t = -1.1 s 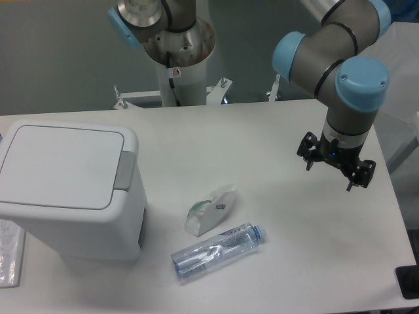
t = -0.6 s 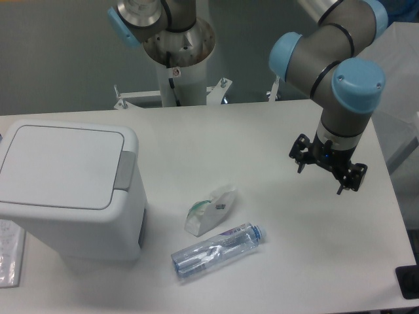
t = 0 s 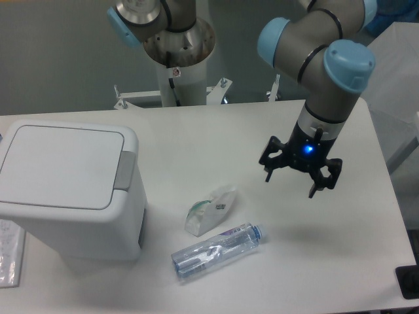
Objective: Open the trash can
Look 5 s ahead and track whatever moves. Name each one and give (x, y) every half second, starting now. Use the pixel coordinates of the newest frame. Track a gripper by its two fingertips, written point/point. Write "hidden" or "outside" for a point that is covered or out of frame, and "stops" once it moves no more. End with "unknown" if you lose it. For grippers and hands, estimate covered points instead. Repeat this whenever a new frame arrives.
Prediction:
white trash can lid: (62, 167) (62, 167) (62, 167) (62, 167) (62, 167) (62, 167) (59, 166) (35, 155) (12, 145) (12, 136) (10, 142)
gripper: (303, 207)/(263, 193) (273, 213)/(229, 198) (225, 207)/(178, 189) (188, 204)/(140, 184) (186, 199)/(139, 180) (186, 198)/(138, 179) (177, 201)/(130, 183) (164, 208)/(118, 189) (168, 208)/(122, 191) (169, 208)/(122, 191) (199, 218)/(149, 203)

